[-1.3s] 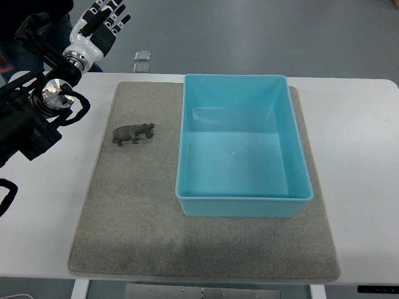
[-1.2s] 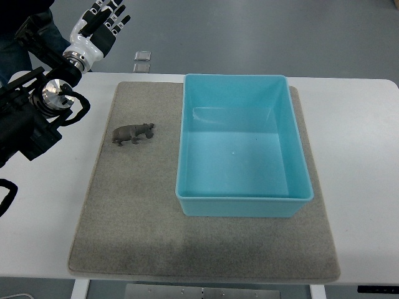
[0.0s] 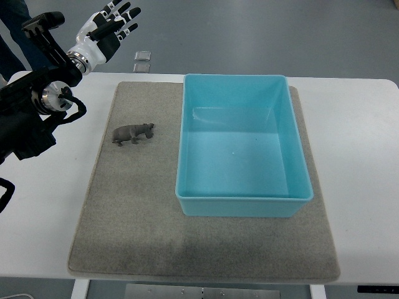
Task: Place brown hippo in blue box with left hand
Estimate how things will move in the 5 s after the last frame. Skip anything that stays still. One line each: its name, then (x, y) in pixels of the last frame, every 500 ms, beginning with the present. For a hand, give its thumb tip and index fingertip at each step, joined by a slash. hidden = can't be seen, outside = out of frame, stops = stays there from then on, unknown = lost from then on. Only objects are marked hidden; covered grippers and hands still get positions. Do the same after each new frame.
brown toy hippo: (133, 133) (133, 133) (133, 133) (133, 133) (133, 133) (133, 133) (133, 133) (133, 133) (132, 136) (136, 128) (144, 110)
left robot hand: (123, 22)/(120, 0) (155, 35)/(144, 7) (157, 87)/(162, 46) (133, 122)/(153, 82) (120, 146)/(149, 107) (123, 151)/(152, 113) (125, 152)/(153, 115) (124, 151)/(150, 120) (127, 148)/(148, 128) (135, 136)/(152, 119) (143, 118)/(160, 100)

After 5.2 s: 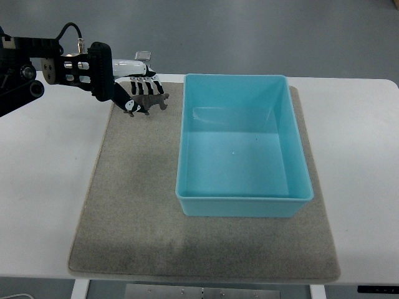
brown toy hippo: (147, 103) (177, 101) (208, 99) (221, 111) (230, 125) (238, 137) stops
left robot hand: (146, 111)/(163, 93) (175, 110)/(194, 91) (205, 109)/(225, 88) (214, 115)/(235, 94) (219, 123)/(240, 101) (220, 125)/(242, 100) (207, 105)/(231, 67) (187, 79)/(196, 27) (169, 30)/(147, 0) (150, 14)/(129, 8) (136, 13)/(124, 8)

